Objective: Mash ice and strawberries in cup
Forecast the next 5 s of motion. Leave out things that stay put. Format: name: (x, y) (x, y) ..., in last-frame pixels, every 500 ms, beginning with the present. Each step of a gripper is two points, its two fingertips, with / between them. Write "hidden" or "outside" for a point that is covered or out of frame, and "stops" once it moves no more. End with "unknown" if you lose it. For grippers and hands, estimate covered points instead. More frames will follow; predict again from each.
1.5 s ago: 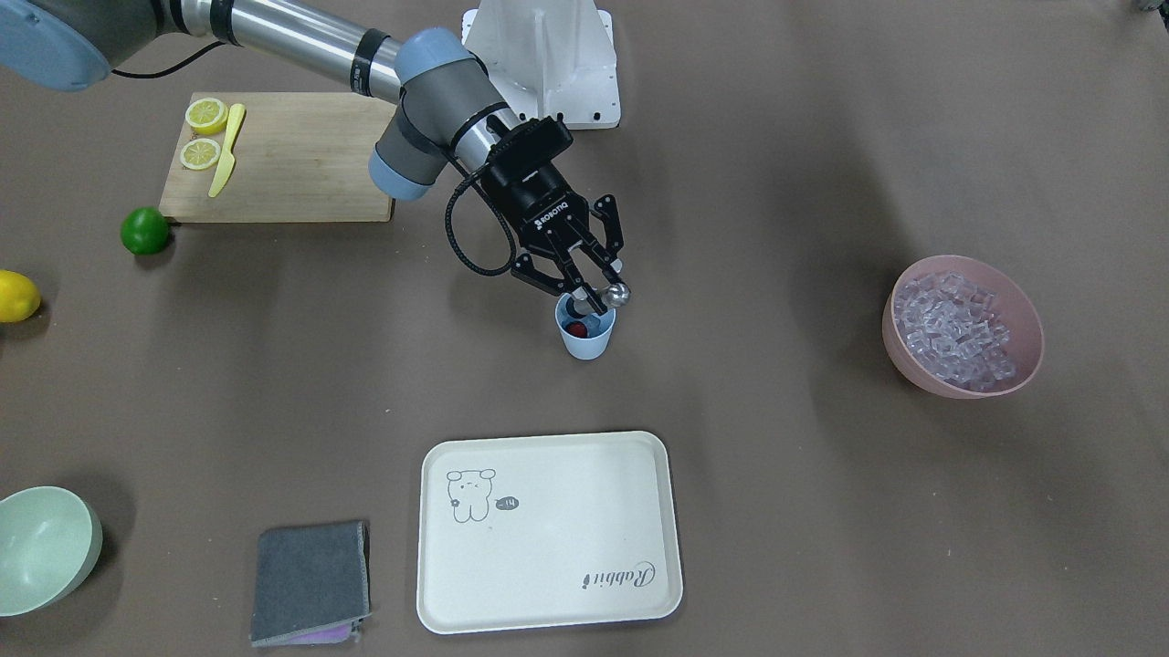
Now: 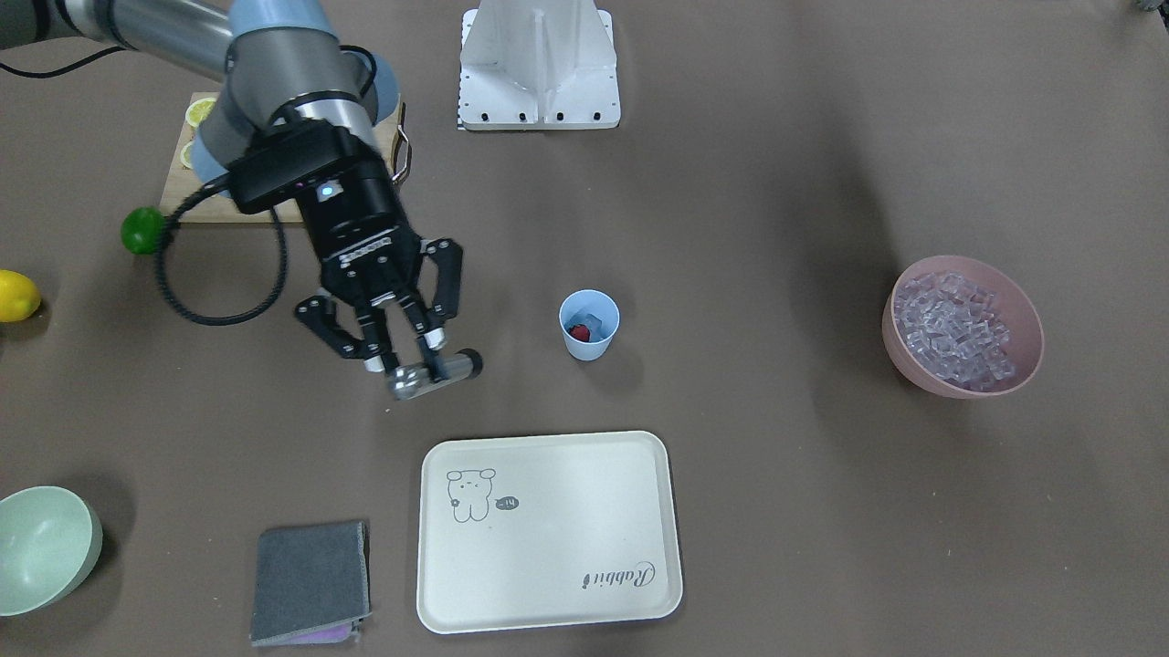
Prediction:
steel muddler with black tip: (435, 374) (203, 414) (174, 393) (166, 366) (158, 344) (154, 351) (153, 362) (155, 372) (158, 376) stops
robot's left gripper: outside outside outside outside outside outside stops
robot's right gripper: (442, 390)/(412, 404) (176, 463)/(146, 469) (138, 404)/(113, 407) (157, 385)/(133, 386) (167, 393)/(145, 394) (161, 400)/(138, 400) (157, 411)/(135, 412) (160, 423)/(136, 423) (170, 422)/(95, 422) (47, 361)/outside outside

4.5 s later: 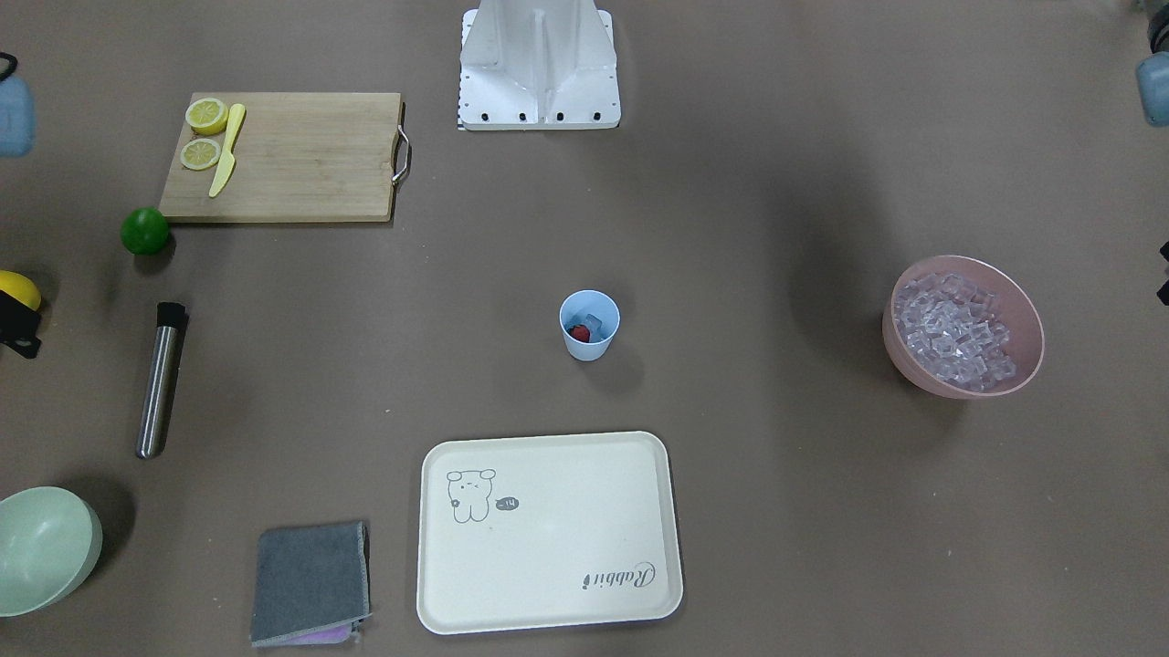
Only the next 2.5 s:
robot's left gripper: outside/(1166, 302) outside outside outside outside outside
robot's right gripper: (40, 357)/outside outside outside outside stops

